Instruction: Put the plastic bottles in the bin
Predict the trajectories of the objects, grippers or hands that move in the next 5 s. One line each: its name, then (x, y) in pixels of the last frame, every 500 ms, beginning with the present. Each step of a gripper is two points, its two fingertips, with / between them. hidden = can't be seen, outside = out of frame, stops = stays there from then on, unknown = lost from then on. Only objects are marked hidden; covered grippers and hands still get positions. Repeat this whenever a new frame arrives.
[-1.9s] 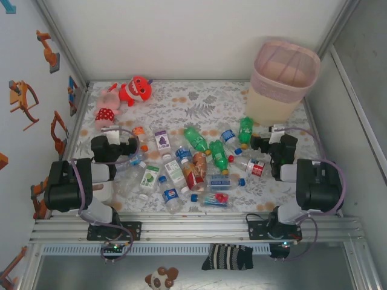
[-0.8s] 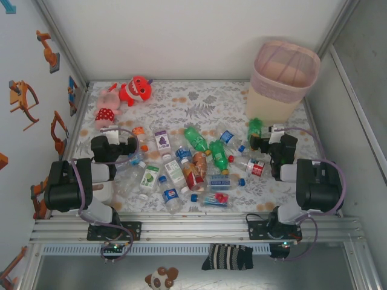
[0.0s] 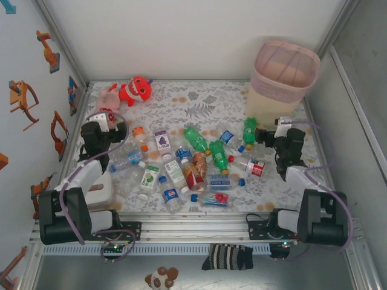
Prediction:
amber tea bottle with red label: (192, 175) (192, 175) (192, 175) (192, 175) (192, 175) (192, 175) (194, 173) (215, 129) (250, 77) (274, 58) (266, 63)
robot's left gripper: (101, 125)/(122, 124) (109, 139)/(128, 133) (115, 142)/(134, 138) (115, 142)/(134, 139) (115, 142)/(133, 138) (115, 142)/(133, 138) (113, 141)/(132, 137) (113, 141)/(132, 137) (115, 141)/(133, 137) stops
robot's right gripper: (259, 127)/(278, 127) (259, 121)/(274, 124) (222, 141)/(235, 142) (190, 171)/(205, 167) (185, 178)/(201, 173) (186, 180)/(200, 176) (189, 178)/(201, 174) (197, 145)/(210, 142) (245, 77)/(259, 80) (270, 59)/(281, 66) (260, 67)/(269, 72)

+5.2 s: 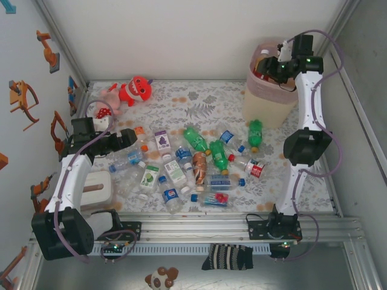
amber tea bottle with red label: (262, 66) (255, 78) (254, 74) (250, 80) hidden hidden hidden hidden hidden hidden hidden
cream bin with pink liner: (276, 85) (265, 90) stops
green bottle with yellow cap: (255, 135) (254, 144) stops
clear bottle with red label and cap: (250, 166) (249, 169) (246, 172) stops
robot's left gripper: (118, 142)/(135, 137) (119, 142)/(135, 136) (118, 142)/(134, 136) (119, 143)/(135, 137) (119, 144)/(134, 138) (119, 148)/(134, 142) (126, 144)/(142, 151) (132, 150)/(143, 162) (133, 149)/(141, 161) (134, 151)/(141, 161) (132, 143)/(138, 152)
robot's right gripper: (257, 70)/(265, 75) (252, 83)/(260, 87) (252, 80)/(261, 83) (241, 95)/(251, 96) (239, 101)/(252, 103) (246, 90)/(261, 92) (255, 82)/(271, 84) (260, 86)/(277, 88) (261, 92)/(279, 93) (263, 93)/(281, 94) (269, 93)/(289, 94)

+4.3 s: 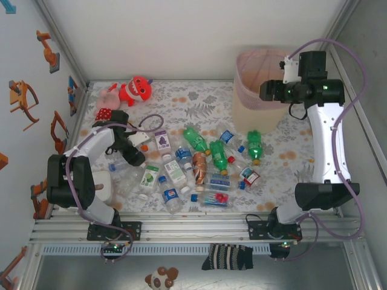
clear bottle with light blue label: (128, 161) (128, 162) (128, 163) (128, 163) (128, 163) (127, 163) (130, 151) (138, 120) (145, 113) (153, 112) (155, 112)
robot's left gripper: (133, 150)/(141, 161) (134, 151)/(140, 159) (129, 126)/(136, 137) (133, 138)/(143, 150) (135, 149)/(143, 159) (136, 154)/(142, 160) (132, 140)/(138, 146) (132, 106)/(141, 111) (141, 98)/(147, 98) (144, 100)/(150, 99) (145, 102)/(151, 101)
robot's right gripper: (263, 92)/(281, 93) (266, 93)/(285, 94) (269, 96)/(288, 97) (267, 97)/(285, 98) (265, 99)/(283, 99) (265, 101)/(282, 102) (265, 101)/(282, 102) (244, 108)/(257, 106) (193, 120)/(205, 112) (149, 127)/(165, 111) (143, 121)/(158, 106)

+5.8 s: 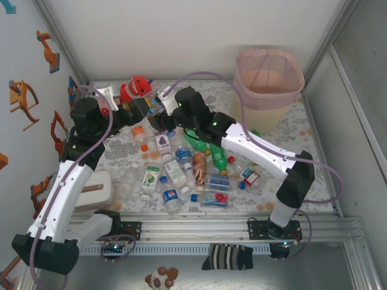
clear bottle with light blue label: (158, 112) (206, 86) (261, 55) (269, 65) hidden hidden hidden hidden hidden hidden hidden
robot's left gripper: (138, 103)/(149, 101) (132, 119)/(147, 118) (129, 132)/(146, 133) (130, 141)/(147, 143) (129, 150)/(146, 151) (128, 152)/(144, 152) (120, 157)/(139, 153) (116, 172)/(137, 165) (120, 176)/(139, 171) (124, 175)/(139, 170) (124, 173)/(137, 169)
robot's right gripper: (151, 116)/(162, 107) (205, 84)/(218, 79) (253, 54)/(268, 53) (261, 70)/(274, 69) (256, 92)/(268, 91) (253, 94)/(268, 93) (256, 81)/(272, 80) (262, 65)/(281, 65) (260, 75)/(278, 75) (259, 83)/(277, 85) (261, 86)/(279, 88)

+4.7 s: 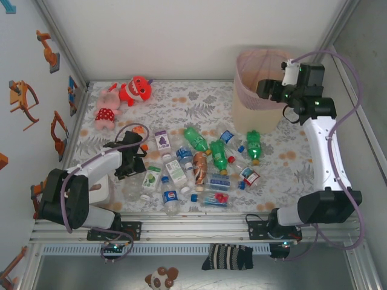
unlabelled clear bottle with white cap: (132, 182) (131, 178) (138, 157) (144, 137) (151, 126) (155, 123) (157, 121) (169, 110) (218, 68) (265, 53) (279, 71)
robot's left gripper: (126, 174)/(139, 170) (123, 170)/(136, 166) (130, 146)/(141, 143) (141, 118)/(149, 120) (148, 105)/(152, 111) (155, 102)/(156, 111) (156, 102)/(157, 111) (144, 101)/(151, 109) (136, 109)/(147, 113) (136, 114)/(146, 117) (127, 122)/(140, 122)
robot's right gripper: (259, 85)/(277, 87) (259, 88)/(277, 89) (232, 102)/(248, 99) (193, 118)/(204, 106) (163, 139)/(166, 120) (156, 137)/(154, 120) (156, 137)/(154, 125) (163, 125)/(164, 115) (208, 82)/(217, 78) (256, 64)/(270, 62) (274, 78)/(287, 76)

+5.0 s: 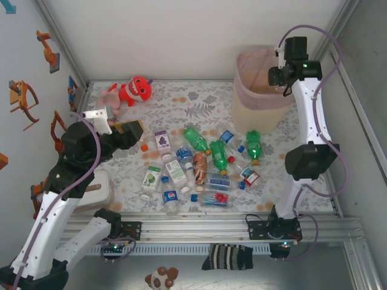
clear bottle with orange label and cap: (140, 135) (140, 135) (140, 135) (140, 135) (140, 135) (140, 135) (140, 135) (140, 135) (144, 126) (149, 115) (161, 105)
robot's left gripper: (127, 123)/(140, 122) (124, 127)/(141, 125) (125, 129)/(142, 126) (126, 133)/(143, 130) (131, 138)/(149, 134) (134, 146)/(147, 141) (138, 150)/(149, 145) (142, 152)/(150, 149) (144, 150)/(149, 148) (145, 137)/(150, 136) (166, 123)/(170, 125)
robot's right gripper: (274, 78)/(287, 76) (270, 95)/(282, 92) (265, 103)/(281, 100) (269, 91)/(287, 88) (271, 88)/(290, 87) (272, 91)/(290, 92) (271, 101)/(289, 102) (273, 100)/(291, 102) (273, 100)/(290, 102) (262, 107)/(278, 107) (222, 107)/(234, 103)

